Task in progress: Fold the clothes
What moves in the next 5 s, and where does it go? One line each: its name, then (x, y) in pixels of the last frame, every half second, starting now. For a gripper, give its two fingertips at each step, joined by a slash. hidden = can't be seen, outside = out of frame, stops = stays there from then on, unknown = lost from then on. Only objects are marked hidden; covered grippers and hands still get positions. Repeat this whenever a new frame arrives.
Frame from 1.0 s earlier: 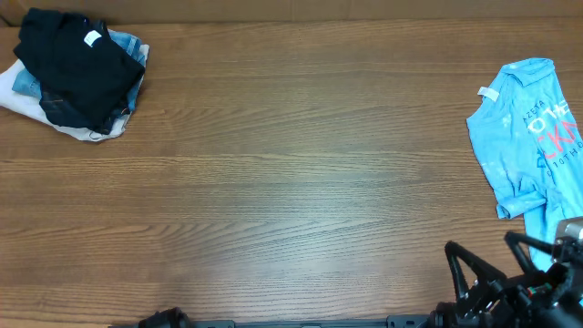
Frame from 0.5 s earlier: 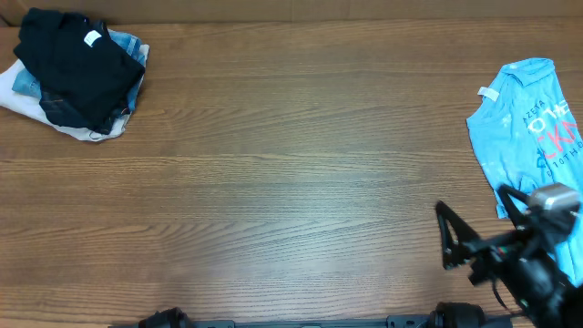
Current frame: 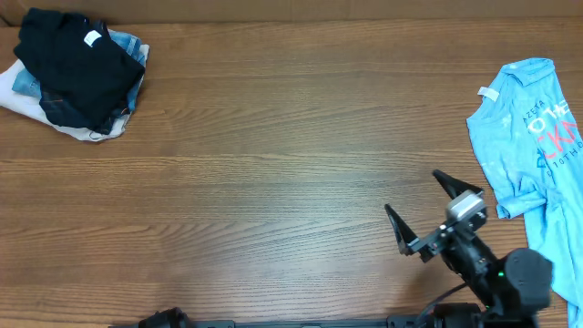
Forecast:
robot's left gripper: outside outside outside outside outside outside outside (119, 236)/(196, 265) (142, 189)/(195, 194) (144, 187)/(188, 179) (146, 189)/(192, 183)
robot's right gripper: (385, 207)/(429, 173) (381, 206)/(426, 177) (396, 194)/(445, 176) (403, 190)/(451, 180) stops

